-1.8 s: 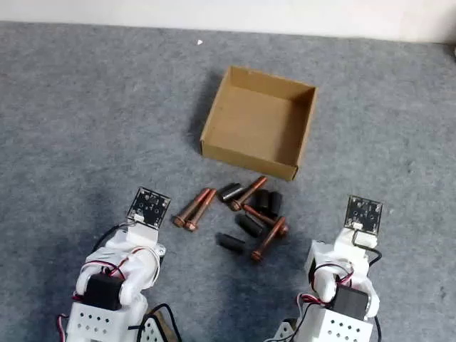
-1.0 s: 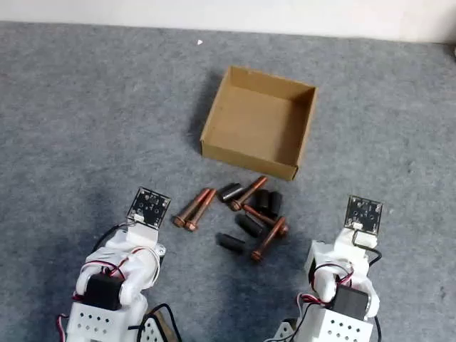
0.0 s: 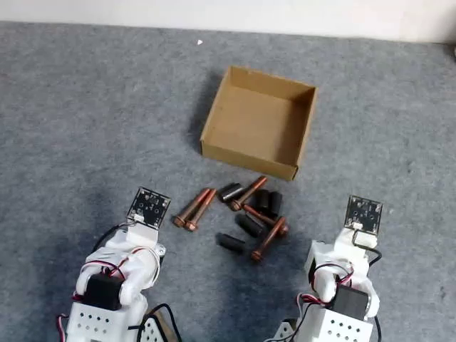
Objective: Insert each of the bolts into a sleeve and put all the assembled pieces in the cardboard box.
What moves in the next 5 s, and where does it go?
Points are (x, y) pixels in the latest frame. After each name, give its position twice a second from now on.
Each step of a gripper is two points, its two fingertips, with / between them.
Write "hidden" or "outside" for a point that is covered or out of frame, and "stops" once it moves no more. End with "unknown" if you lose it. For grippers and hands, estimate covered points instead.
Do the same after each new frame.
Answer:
left gripper: (141, 251)/(146, 253) (117, 244)/(123, 244) (116, 243)/(122, 243) (116, 243)/(122, 243) (116, 243)/(122, 243) (116, 241)/(122, 242) (116, 238)/(121, 239) (131, 231)/(137, 233) (170, 217)/(177, 222) (208, 224)/(222, 231) (242, 235)/(261, 246)
right gripper: (331, 261)/(325, 260) (328, 220)/(319, 219) (310, 212)/(296, 209) (295, 206)/(279, 203) (285, 205)/(268, 203) (285, 203)/(269, 201) (293, 201)/(278, 197) (308, 201)/(294, 195) (328, 202)/(316, 193) (339, 203)/(328, 192) (361, 209)/(353, 195)

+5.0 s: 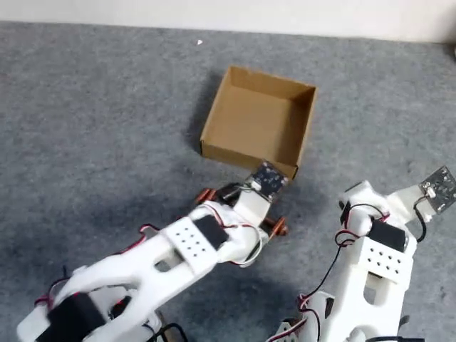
copper bolt: (268, 239) hidden hidden (139, 170) (152, 176) (166, 178) (167, 177) (167, 177) (168, 177) (170, 175) hidden
left gripper: (242, 235)/(261, 246) (249, 235)/(262, 243) (252, 232)/(260, 238) (175, 192)/(183, 190) (138, 184)/(152, 175) (128, 195)/(148, 188) (132, 185)/(146, 196) (148, 176)/(155, 195) (164, 170)/(164, 190) (168, 167)/(168, 177) (157, 153)/(163, 162)
right gripper: (361, 209)/(353, 195) (361, 209)/(353, 195) (360, 209)/(352, 195) (355, 206)/(346, 193) (352, 205)/(343, 192) (352, 205)/(343, 192) (347, 204)/(336, 191) (343, 202)/(332, 191) (341, 202)/(329, 190) (340, 201)/(328, 190) (331, 197)/(318, 188)

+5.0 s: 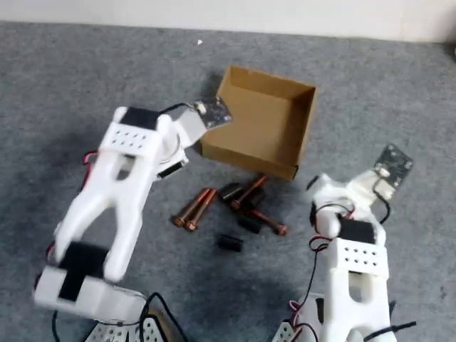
copper bolt: hidden (157, 151) (151, 141) (183, 143) (201, 147) (209, 158) (216, 172) (223, 185) (238, 174) (255, 157) (271, 140)
black sleeve: hidden (269, 177) (240, 185) (223, 187) (221, 181) (221, 180) (220, 181) (220, 182) (234, 169) (252, 152) (269, 136)
left gripper: (157, 153)/(163, 162) (150, 148)/(160, 151) (141, 129)/(154, 126) (171, 131)/(186, 127) (189, 135)/(204, 131) (195, 146)/(215, 145) (199, 157)/(225, 161) (203, 169)/(235, 178) (181, 174)/(207, 181) (153, 177)/(169, 181) (125, 180)/(131, 180)
right gripper: (331, 197)/(318, 188) (287, 174)/(270, 173) (246, 174)/(229, 180) (228, 174)/(211, 183) (225, 167)/(210, 180) (225, 166)/(211, 179) (225, 166)/(210, 180) (225, 166)/(210, 180) (239, 156)/(223, 166) (257, 143)/(240, 149) (274, 130)/(256, 132)

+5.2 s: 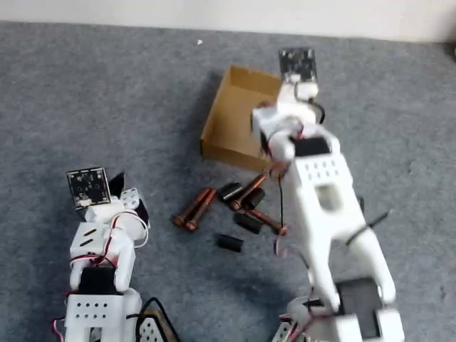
copper bolt: (269, 123) (273, 128) hidden hidden (279, 119) stops
black sleeve: hidden (273, 123) hidden hidden (281, 130) stops
black sleeve: (230, 243) (230, 243) (230, 243) (230, 243) (230, 243) hidden hidden hidden (271, 212) (292, 204) (305, 197)
left gripper: (123, 172)/(128, 173) (123, 169)/(128, 170) (111, 171)/(116, 170) (95, 170)/(100, 170) (79, 169)/(84, 170) (79, 169)/(84, 170) (79, 169)/(84, 170) (89, 169)/(97, 170) (98, 170)/(110, 171) (113, 177)/(131, 179) (157, 197)/(175, 206)
right gripper: (277, 118)/(260, 118) (284, 122)/(264, 122) (286, 121)/(265, 123) (264, 175)/(249, 183) (241, 228)/(233, 243) (234, 234)/(224, 252) (234, 237)/(227, 251) (253, 226)/(242, 235) (272, 215)/(257, 219) (300, 206)/(283, 206) (313, 201)/(296, 199)

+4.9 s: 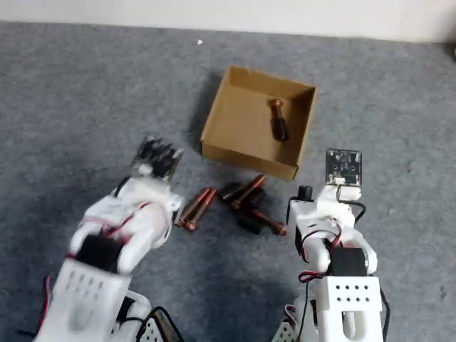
copper bolt: (200, 210) (200, 210) (201, 213) (200, 210) (186, 197) (178, 194) (173, 195) stops
copper bolt: (191, 208) (191, 208) (190, 207) (189, 205) (177, 197) (172, 198) (168, 202) stops
left gripper: (151, 196)/(170, 203) (183, 202)/(199, 216) (185, 205)/(200, 221) (186, 204)/(200, 216) (173, 199)/(191, 201) (168, 201)/(184, 196) (166, 206)/(178, 194) (164, 211)/(197, 185) (162, 215)/(232, 170) (150, 204)/(236, 171) (141, 177)/(201, 176)

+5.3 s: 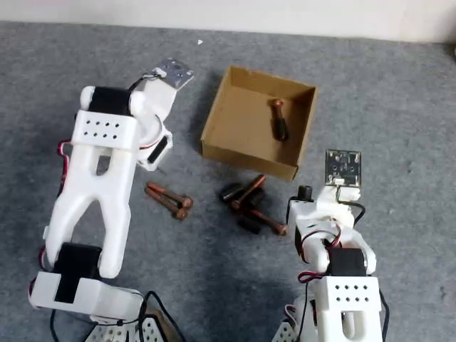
black sleeve: (305, 197) (305, 197) (305, 197) (305, 197) (305, 197) (305, 197) (297, 200) (279, 206) (263, 203) (247, 203) (237, 184)
copper bolt: (170, 195) (170, 195) (170, 195) (171, 192) (173, 188) (176, 185) (177, 183) hidden hidden (169, 172) (199, 171)
left gripper: (145, 158)/(165, 173) (147, 176)/(158, 197) (160, 186)/(162, 208) (170, 184)/(170, 206) (173, 181)/(172, 198) (176, 179)/(174, 192) (173, 172)/(174, 182) (162, 163)/(168, 171) (153, 174)/(164, 177) (160, 160)/(174, 159) (189, 161)/(204, 159)
right gripper: (313, 201)/(296, 199) (313, 201)/(296, 199) (313, 201)/(296, 199) (313, 201)/(296, 199) (313, 201)/(296, 199) (313, 201)/(296, 199) (305, 204)/(288, 203) (288, 209)/(270, 209) (272, 206)/(255, 205) (256, 201)/(239, 204) (244, 182)/(227, 187)

